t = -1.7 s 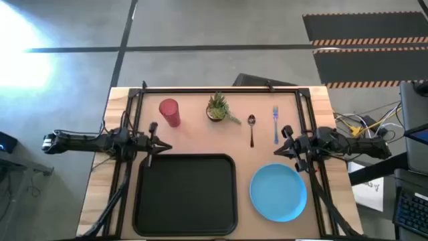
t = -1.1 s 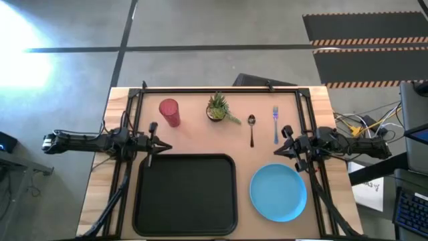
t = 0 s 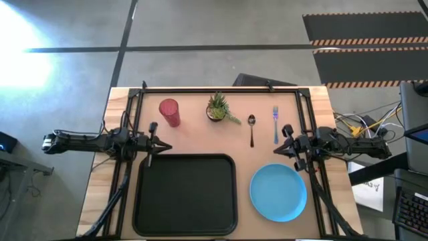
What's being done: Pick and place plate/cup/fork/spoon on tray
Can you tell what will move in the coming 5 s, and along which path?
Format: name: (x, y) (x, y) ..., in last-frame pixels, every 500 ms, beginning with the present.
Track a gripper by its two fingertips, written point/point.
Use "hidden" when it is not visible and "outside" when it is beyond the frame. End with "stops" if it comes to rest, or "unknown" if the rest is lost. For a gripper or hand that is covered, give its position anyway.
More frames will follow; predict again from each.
left gripper: (173, 147)/(173, 148) (172, 146)/(172, 147) (172, 145)/(172, 146) (149, 140)/(148, 142) (131, 133)/(130, 137) (141, 117)/(140, 123) (158, 99)/(156, 108) (160, 104)/(151, 111) (161, 109)/(151, 113) (164, 109)/(155, 113) (166, 104)/(156, 109)
right gripper: (273, 151)/(273, 153) (285, 147)/(285, 149) (296, 143)/(297, 145) (302, 141)/(303, 143) (304, 138)/(305, 141) (305, 123)/(306, 128) (294, 102)/(295, 110) (267, 102)/(267, 111) (246, 107)/(247, 116) (248, 106)/(250, 115) (251, 105)/(253, 114)

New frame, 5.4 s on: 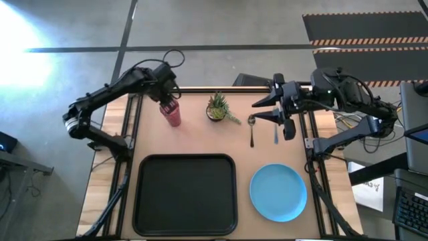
red plastic cup: (170, 112) (170, 112) (171, 112) (171, 114) (168, 118) (157, 127) (153, 141) (153, 158) (157, 163) stops
left gripper: (173, 104)/(164, 109) (171, 106)/(162, 110) (168, 110)/(165, 112) (168, 112)/(165, 113) (162, 116)/(160, 117) (147, 124)/(145, 126) (144, 139)/(142, 140) (151, 157)/(148, 158) (154, 162)/(152, 163) (156, 165)/(154, 165) (158, 165)/(153, 165)

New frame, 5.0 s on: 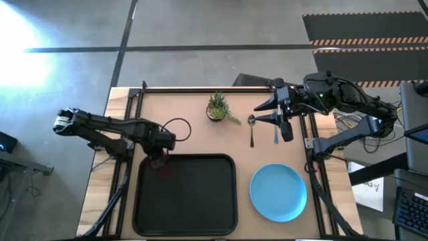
blue plate: (278, 192) (278, 192) (278, 192) (278, 192) (278, 192) (278, 192) (278, 192) (278, 192) (270, 195) (254, 199) (232, 201)
left gripper: (158, 165)/(153, 165) (162, 159)/(152, 161) (165, 133)/(160, 137) (167, 107)/(168, 113) (168, 108)/(168, 115) (174, 111)/(175, 117) (175, 112)/(176, 117) (178, 113)/(178, 118) (178, 113)/(179, 118) (177, 112)/(177, 118) (173, 112)/(174, 118)
right gripper: (253, 110)/(253, 118) (253, 110)/(253, 118) (260, 124)/(264, 130) (266, 138)/(274, 141) (262, 156)/(271, 158) (263, 164)/(271, 166) (270, 165)/(274, 167) (270, 166)/(272, 168) (267, 168)/(269, 170) (260, 171)/(261, 173) (238, 172)/(239, 174)

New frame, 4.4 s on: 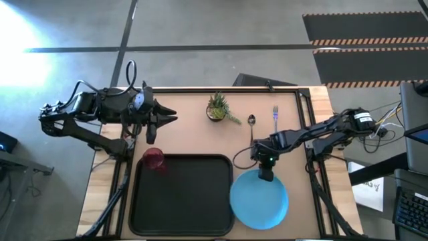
blue plate: (259, 199) (236, 201) (214, 203) (194, 204) (187, 205) (188, 204) (188, 204) (188, 204) (187, 204) (181, 205) (176, 204)
left gripper: (177, 112)/(178, 118) (174, 112)/(175, 118) (171, 113)/(171, 119) (167, 113)/(167, 119) (162, 112)/(163, 117) (162, 112)/(163, 118) (162, 112)/(163, 118) (162, 111)/(163, 117) (161, 111)/(162, 117) (157, 109)/(158, 115) (155, 109)/(156, 114)
right gripper: (264, 171)/(265, 173) (242, 172)/(244, 174) (220, 173)/(222, 175) (201, 174)/(202, 176) (194, 174)/(195, 176) (194, 173)/(196, 177) (193, 170)/(197, 175) (205, 175)/(209, 179) (209, 181)/(212, 184) (204, 182)/(207, 185) (203, 180)/(206, 183)

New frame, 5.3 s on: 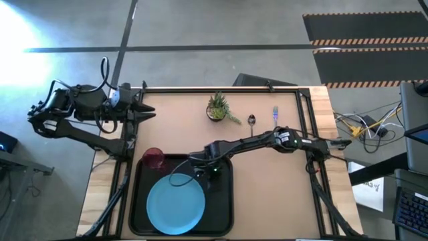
red plastic cup: (154, 161) (157, 160) (168, 156) (168, 156) (168, 156) (170, 155) (175, 154) (187, 151) (196, 148) stops
blue plate: (176, 204) (178, 204) (191, 197) (191, 197) (191, 197) (193, 197) (197, 196) (207, 193) (216, 191) stops
black tray: (182, 195) (185, 195) (197, 190) (197, 190) (197, 190) (199, 189) (203, 188) (213, 185) (222, 183) stops
right gripper: (208, 179)/(211, 182) (219, 178)/(222, 181) (236, 168)/(239, 171) (241, 152)/(244, 155) (239, 157)/(241, 160) (241, 163)/(244, 166) (245, 168)/(248, 171) (252, 167)/(255, 170) (257, 165)/(260, 167) (253, 155)/(257, 157) (249, 142)/(255, 144)

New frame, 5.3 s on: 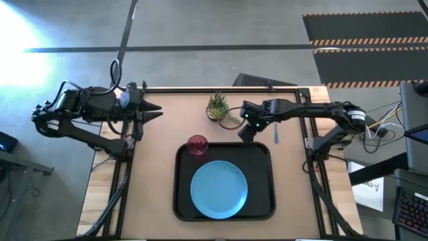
metal spoon: hidden hidden (251, 129) (252, 129) (252, 129) (251, 130) (249, 116) (251, 133) (253, 166) (256, 174) (257, 175)
right gripper: (247, 133)/(255, 135) (248, 132)/(256, 134) (247, 131)/(255, 133) (250, 131)/(255, 132) (251, 131)/(254, 131) (250, 132)/(253, 131) (249, 118)/(251, 117) (250, 137)/(253, 135) (252, 169)/(255, 168) (254, 177)/(257, 175) (254, 178)/(259, 177)

